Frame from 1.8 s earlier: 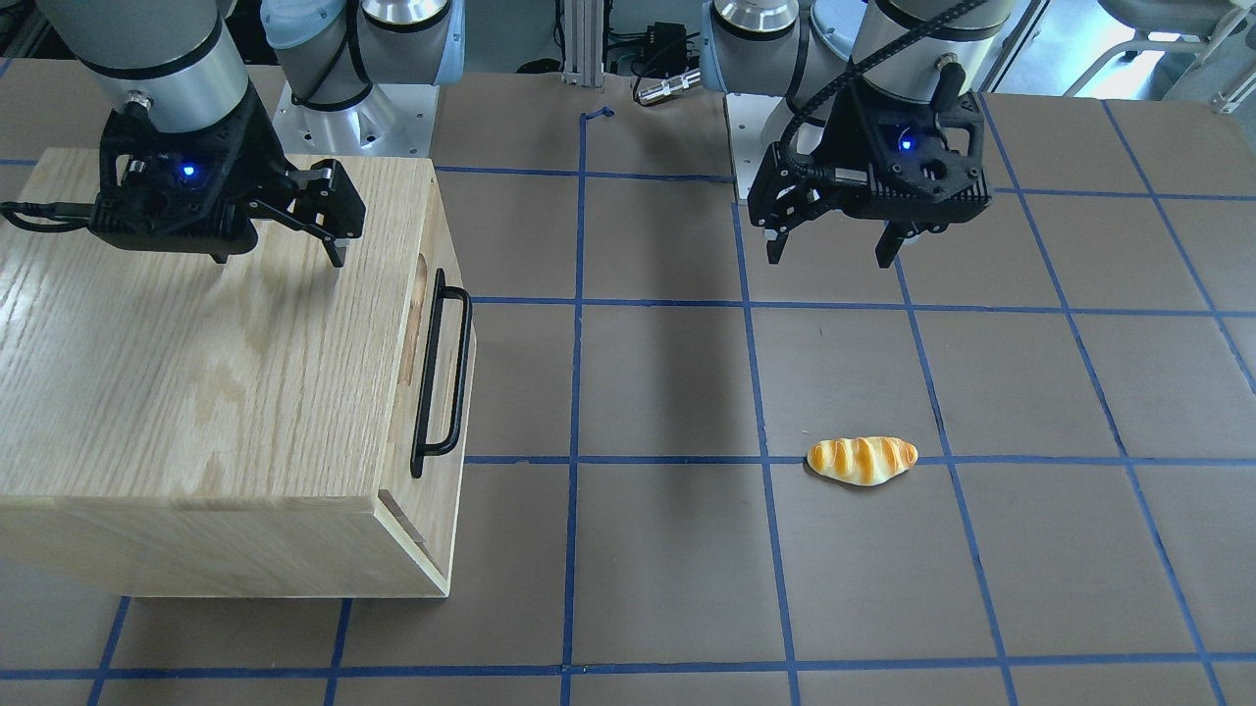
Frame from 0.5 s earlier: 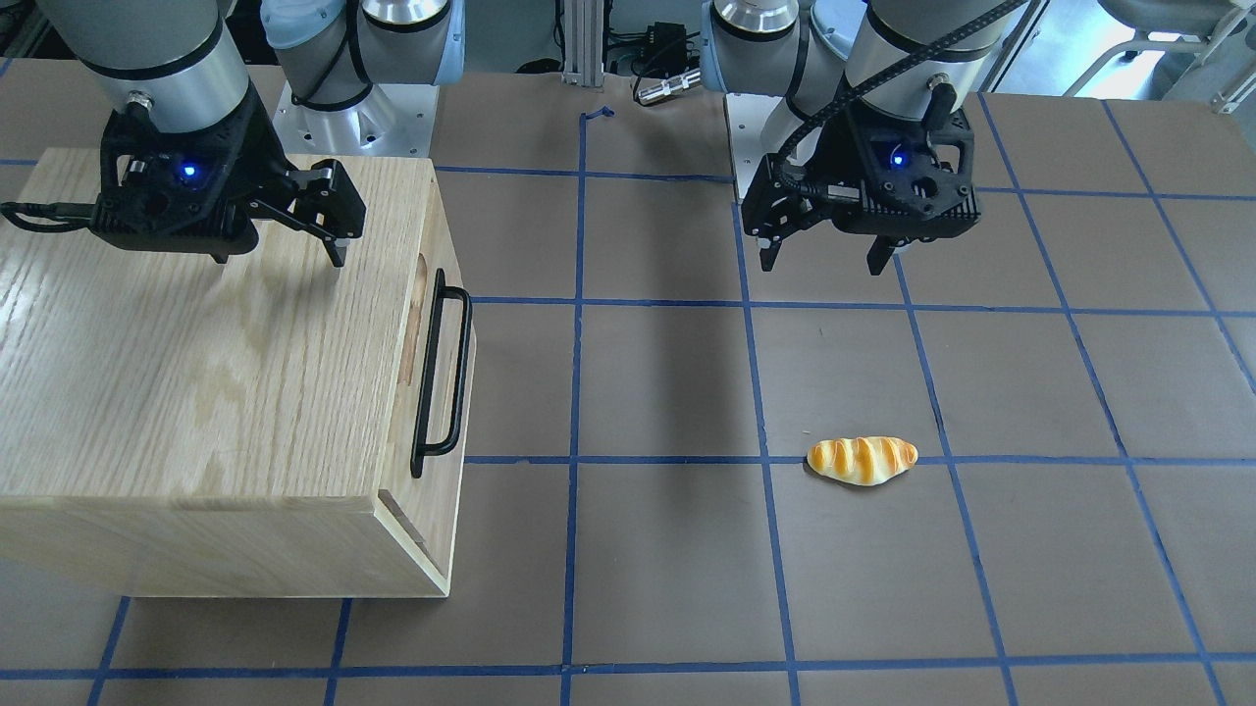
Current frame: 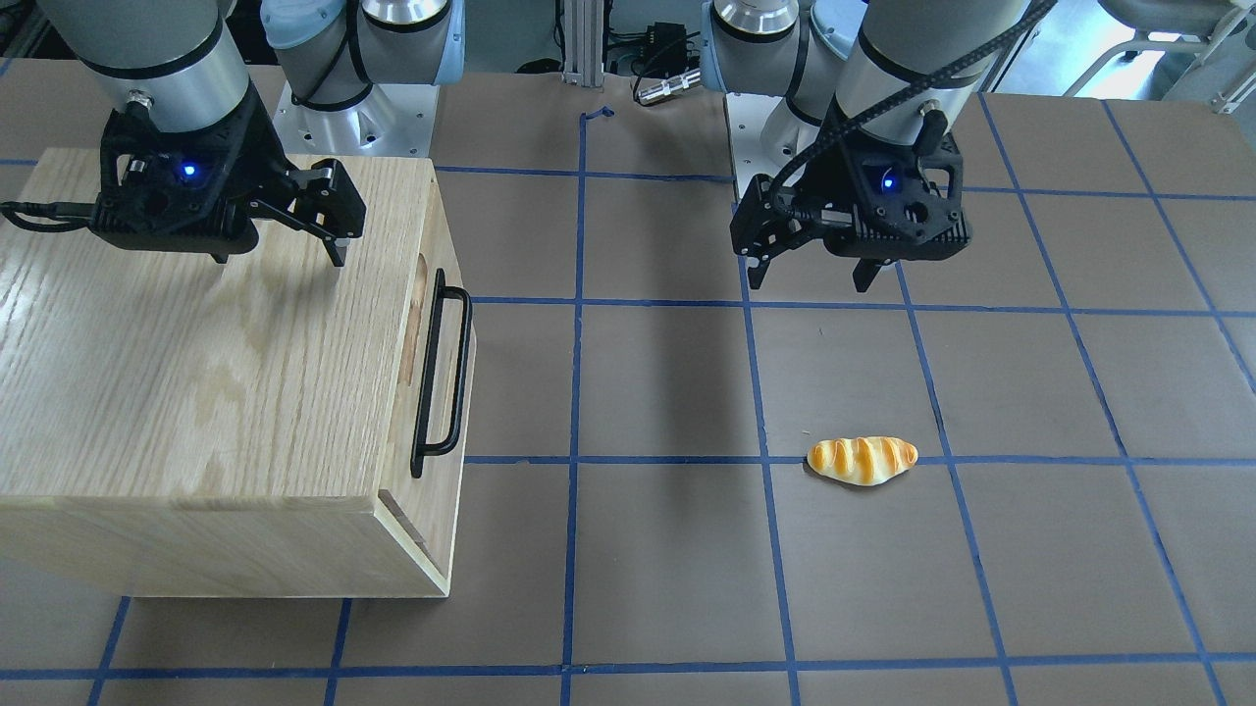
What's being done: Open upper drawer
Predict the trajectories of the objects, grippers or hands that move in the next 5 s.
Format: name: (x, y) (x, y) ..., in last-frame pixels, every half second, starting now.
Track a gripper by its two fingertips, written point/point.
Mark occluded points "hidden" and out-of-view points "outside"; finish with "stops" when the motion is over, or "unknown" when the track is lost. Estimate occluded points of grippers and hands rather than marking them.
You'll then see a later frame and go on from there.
robot's left gripper: (855, 279)/(757, 279) (738, 342)/(645, 342) (618, 363)/(525, 357) (568, 368)/(477, 358) (553, 362)/(464, 351) (547, 362)/(459, 351) (543, 365)/(456, 353) (546, 364)/(460, 352) (549, 362)/(463, 350) (557, 358)/(471, 345) (575, 356)/(489, 345)

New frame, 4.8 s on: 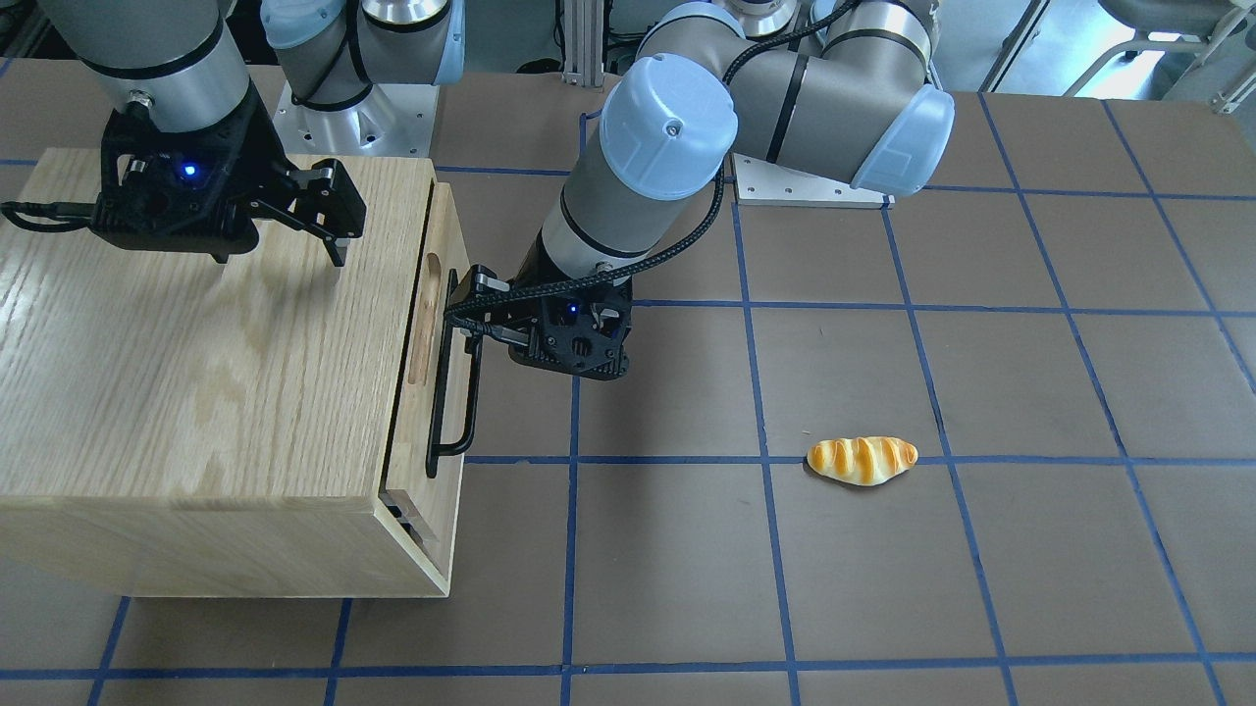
wooden drawer with black handle: (306, 359) (307, 359) (308, 359) (308, 359) (308, 359) (308, 359) (308, 359) (308, 359) (315, 359) (349, 359) (389, 359)
robot's left gripper: (565, 355)/(479, 343) (593, 358)/(507, 349) (592, 360)/(507, 352) (576, 357)/(489, 350) (560, 355)/(474, 348) (556, 357)/(471, 348) (553, 359)/(469, 351) (557, 361)/(473, 352) (562, 360)/(479, 350) (583, 363)/(500, 352) (625, 369)/(543, 360)

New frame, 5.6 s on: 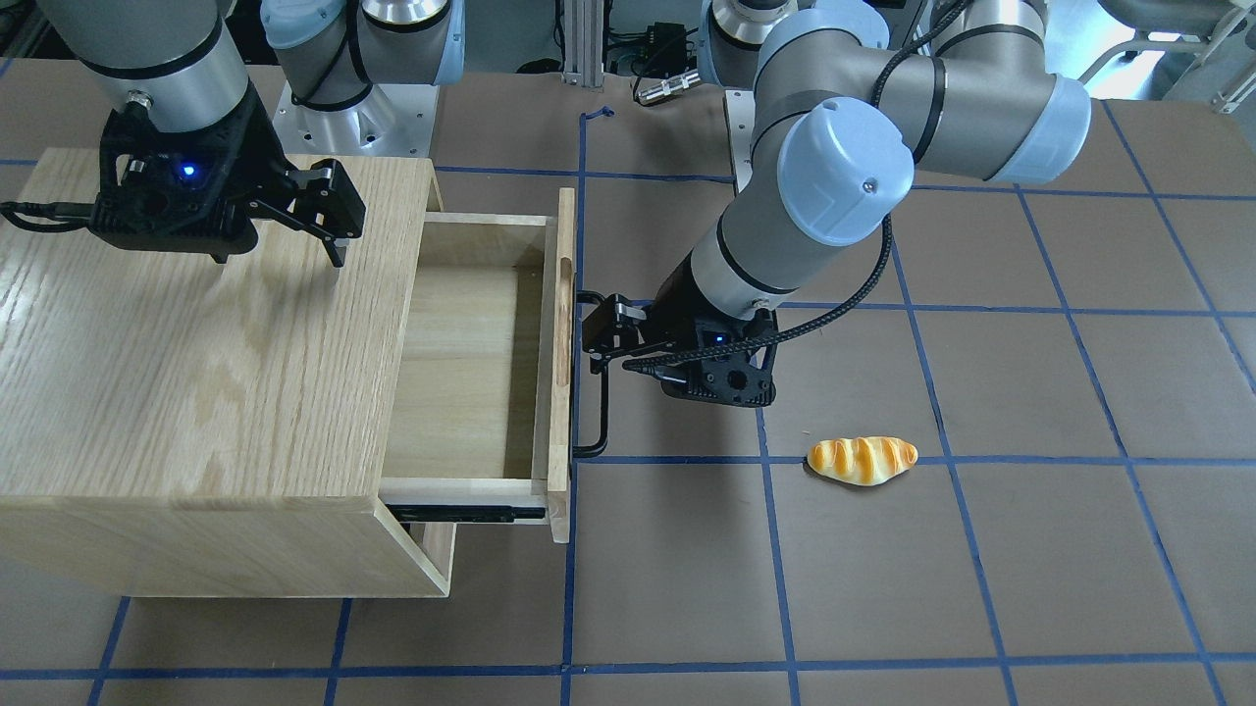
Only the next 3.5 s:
wooden drawer with black handle: (436, 359) (463, 359) (483, 359) (496, 359) stops
robot's left gripper: (680, 365)/(600, 358) (699, 358)/(620, 351) (726, 354)/(647, 348) (734, 354)/(656, 347) (761, 343)/(681, 338) (889, 279)/(796, 280) (960, 224)/(857, 230) (935, 233)/(829, 236)

